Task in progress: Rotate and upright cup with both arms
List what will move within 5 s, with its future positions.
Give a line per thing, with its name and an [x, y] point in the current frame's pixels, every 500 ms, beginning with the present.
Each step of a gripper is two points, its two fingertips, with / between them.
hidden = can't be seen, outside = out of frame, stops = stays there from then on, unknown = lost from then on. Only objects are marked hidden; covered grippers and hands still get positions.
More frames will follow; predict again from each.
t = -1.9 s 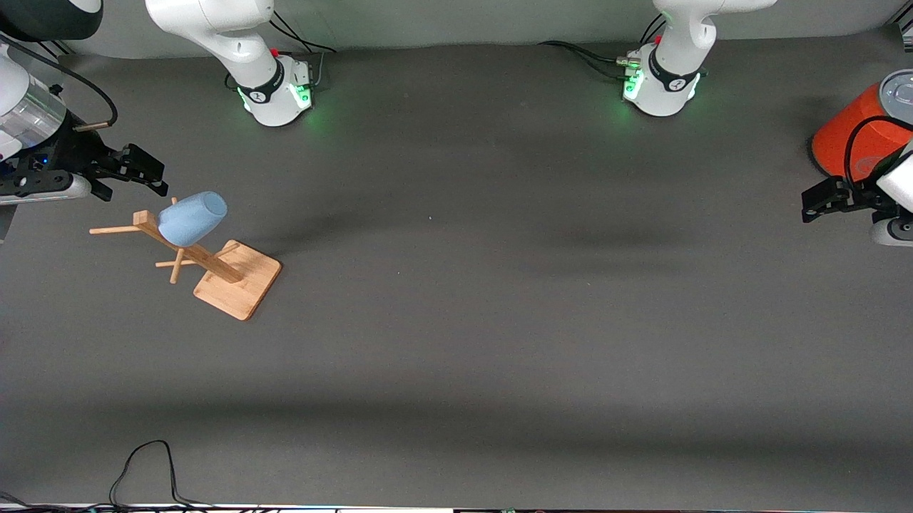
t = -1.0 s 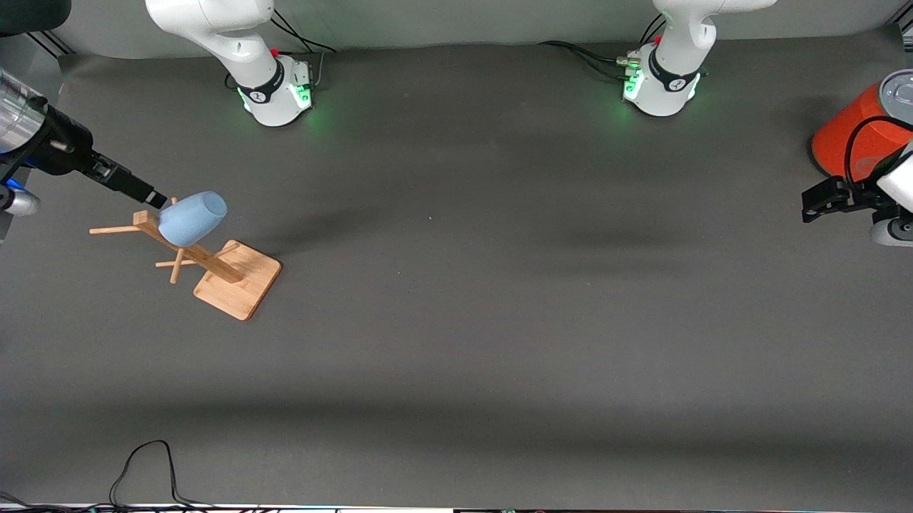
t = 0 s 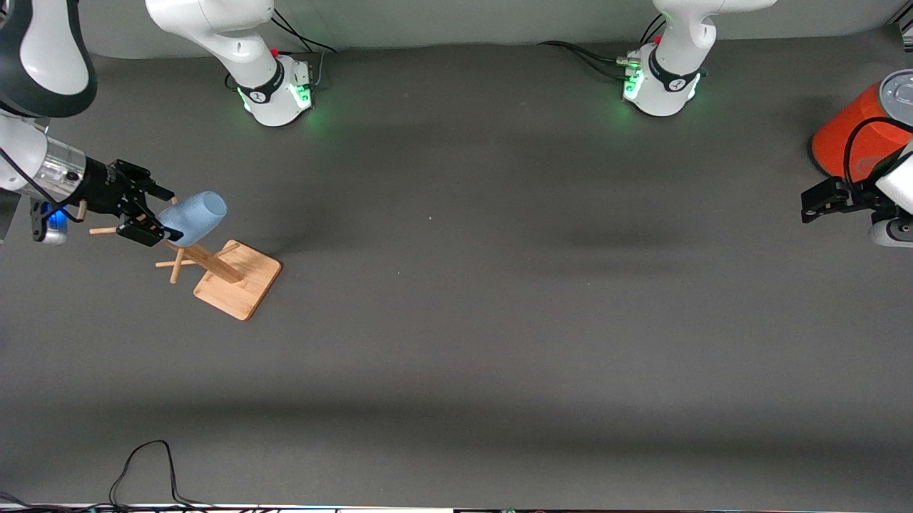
light blue cup: [193, 218] [195, 219] [195, 219] [204, 217] [227, 210] [265, 205] [348, 206] [431, 207] [467, 213] [485, 223] [488, 232]
robot's left gripper: [807, 217]/[872, 221] [805, 218]/[870, 222] [805, 218]/[870, 222] [805, 218]/[870, 222] [805, 218]/[870, 222] [805, 218]/[871, 222] [805, 218]/[870, 222] [805, 219]/[869, 223] [802, 222]/[866, 225] [799, 225]/[862, 228] [796, 232]/[857, 236]
robot's right gripper: [172, 199]/[180, 236] [188, 206]/[195, 243] [194, 211]/[199, 243] [186, 211]/[192, 243] [204, 206]/[208, 240] [260, 193]/[265, 229] [350, 180]/[360, 213] [421, 197]/[434, 229] [462, 203]/[469, 234] [473, 210]/[478, 237] [477, 216]/[483, 247]

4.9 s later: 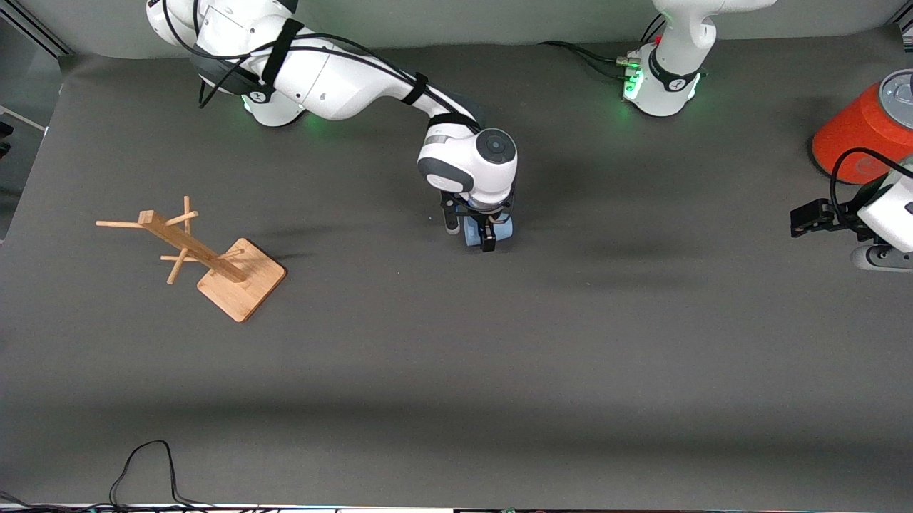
robot's left gripper: [796, 231]/[857, 235] [792, 234]/[854, 238] [785, 238]/[845, 243] [736, 239]/[795, 247] [577, 230]/[632, 228] [468, 250]/[513, 241] [448, 244]/[484, 239] [461, 229]/[487, 233] [473, 224]/[491, 231] [487, 230]/[489, 232] [497, 252]/[499, 253]
robot's right gripper: [477, 216]/[483, 246] [481, 218]/[487, 251] [480, 214]/[490, 249] [416, 235]/[435, 274] [344, 255]/[372, 291] [258, 266]/[295, 296] [162, 259]/[209, 275] [95, 229]/[145, 235] [98, 219]/[148, 225] stops

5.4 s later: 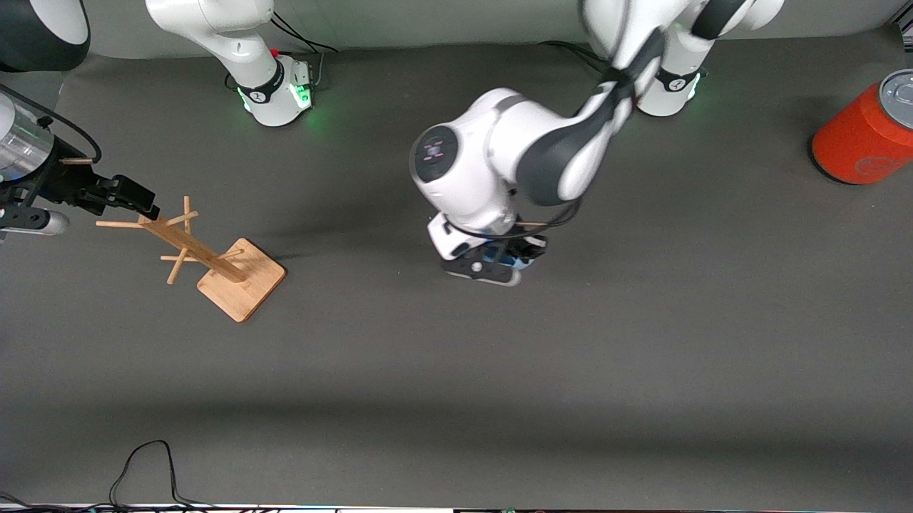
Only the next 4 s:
light blue cup: [505, 255] [502, 266] [497, 274] stops
robot's left gripper: [523, 258]/[526, 259] [521, 267]/[525, 267] [511, 281]/[515, 281] [508, 279]/[511, 279] [499, 280]/[525, 277] [530, 279]/[575, 271] [664, 268]/[717, 258] [784, 246]/[838, 233] [799, 230]/[856, 219]
robot's right gripper: [105, 211]/[155, 215] [115, 208]/[166, 210] [119, 210]/[170, 213] [119, 211]/[170, 213] [118, 211]/[169, 213] [118, 210]/[169, 212] [127, 211]/[179, 211] [118, 211]/[170, 212] [124, 216]/[175, 217]

